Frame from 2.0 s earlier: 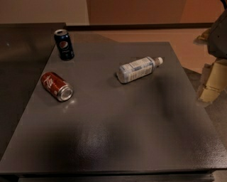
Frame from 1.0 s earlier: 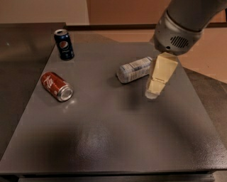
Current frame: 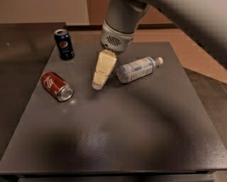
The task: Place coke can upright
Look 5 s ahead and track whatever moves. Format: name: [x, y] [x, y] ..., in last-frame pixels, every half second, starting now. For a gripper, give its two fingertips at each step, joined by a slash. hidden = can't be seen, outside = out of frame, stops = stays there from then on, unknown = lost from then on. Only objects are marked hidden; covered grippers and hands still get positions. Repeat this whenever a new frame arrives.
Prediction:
red coke can: [57, 86] [57, 86] [57, 86] [57, 86] [57, 86] [57, 86] [57, 86] [57, 86] [57, 86] [57, 84] [57, 78]
robot gripper: [96, 87]/[107, 44] [74, 84]/[100, 51] [58, 78]/[100, 55] [43, 74]/[93, 53] [33, 76]/[85, 53] [29, 82]/[78, 57] [26, 87]/[74, 61] [33, 94]/[73, 70] [45, 94]/[66, 80] [47, 91]/[64, 78] [46, 85]/[61, 72]

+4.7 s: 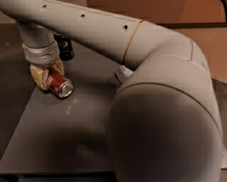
red coke can: [57, 83] [57, 76] [56, 73] [51, 66] [49, 64] [49, 66] [52, 70] [55, 74] [58, 78] [60, 81] [62, 83]
robot gripper: [46, 90]/[63, 77] [46, 83]/[60, 70] [45, 82]/[55, 66] [39, 75]/[49, 60] [37, 72]/[45, 57] [36, 73]/[43, 56] [40, 78]/[46, 58] [44, 82]/[50, 61] [47, 85]/[53, 64] [50, 88]/[56, 66] [52, 90]/[58, 69]

